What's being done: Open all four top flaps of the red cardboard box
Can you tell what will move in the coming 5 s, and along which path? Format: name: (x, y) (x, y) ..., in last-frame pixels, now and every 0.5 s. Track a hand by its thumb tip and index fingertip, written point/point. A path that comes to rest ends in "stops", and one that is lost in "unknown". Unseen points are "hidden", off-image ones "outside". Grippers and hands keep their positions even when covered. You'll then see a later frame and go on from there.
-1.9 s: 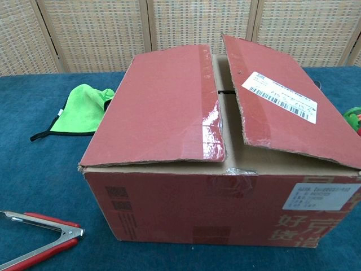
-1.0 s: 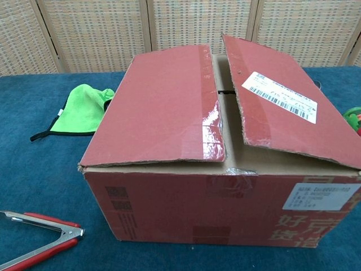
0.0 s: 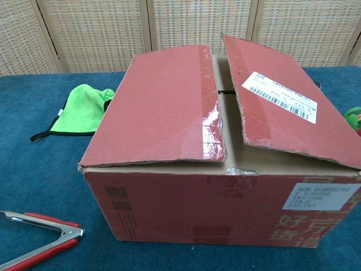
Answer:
red cardboard box: (219, 146) (219, 146) (219, 146) (219, 146) (219, 146) (219, 146) (220, 145) (225, 140) (228, 137) (226, 138) (222, 144)
right robot hand: outside (349, 0)/(304, 19) (295, 4)/(236, 34) (270, 24)/(222, 56) (257, 39)/(218, 71) (260, 35)/(230, 72) (278, 10)/(245, 53) (309, 0)/(271, 25) (338, 0)/(297, 11) outside outside

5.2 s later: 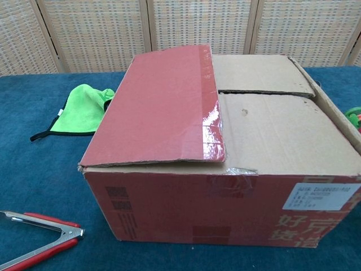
left robot hand: outside outside (16, 7)/(42, 0) (67, 9)/(99, 9) (114, 20)/(143, 29) (189, 24)/(201, 42) (244, 58)/(239, 76) (246, 76)/(230, 93) (238, 69)/(219, 87) (221, 40)/(204, 62) (183, 0)/(169, 25)

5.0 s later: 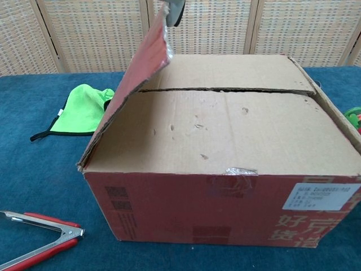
red cardboard box: (218, 145) (205, 137) (205, 145) (210, 150) (210, 150) (210, 150) (210, 150) (210, 150) (210, 150) (209, 139) (209, 134)
left robot hand: (183, 0)/(169, 25) outside (6, 0)/(38, 15) (45, 32)/(81, 10) (98, 64)/(134, 15) (139, 82)/(172, 30) (145, 95)/(176, 43) (146, 92)/(173, 40) (151, 73)/(173, 16) (151, 33)/(172, 0) (157, 12)/(175, 0)

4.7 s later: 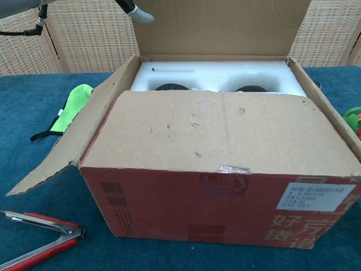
red cardboard box: (209, 134) (209, 134) (208, 142) (208, 149) (208, 149) (208, 149) (208, 149) (208, 148) (209, 147) (211, 136) (207, 124)
left robot hand: (152, 19)/(172, 0) (161, 8)/(178, 0) (148, 16)/(165, 0) (155, 21)/(156, 1) (169, 25)/(157, 40) (173, 58)/(161, 69) (177, 87)/(166, 91) (174, 72)/(163, 85) (168, 44)/(159, 71) (165, 8)/(159, 42) outside

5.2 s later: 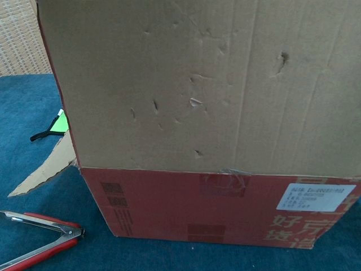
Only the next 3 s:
red cardboard box: (204, 120) (198, 123) (199, 160) (212, 168) stops
left robot hand: outside (149, 0)/(161, 56) (120, 0)/(145, 71) (74, 15)/(105, 64) (0, 0)/(21, 27) outside outside

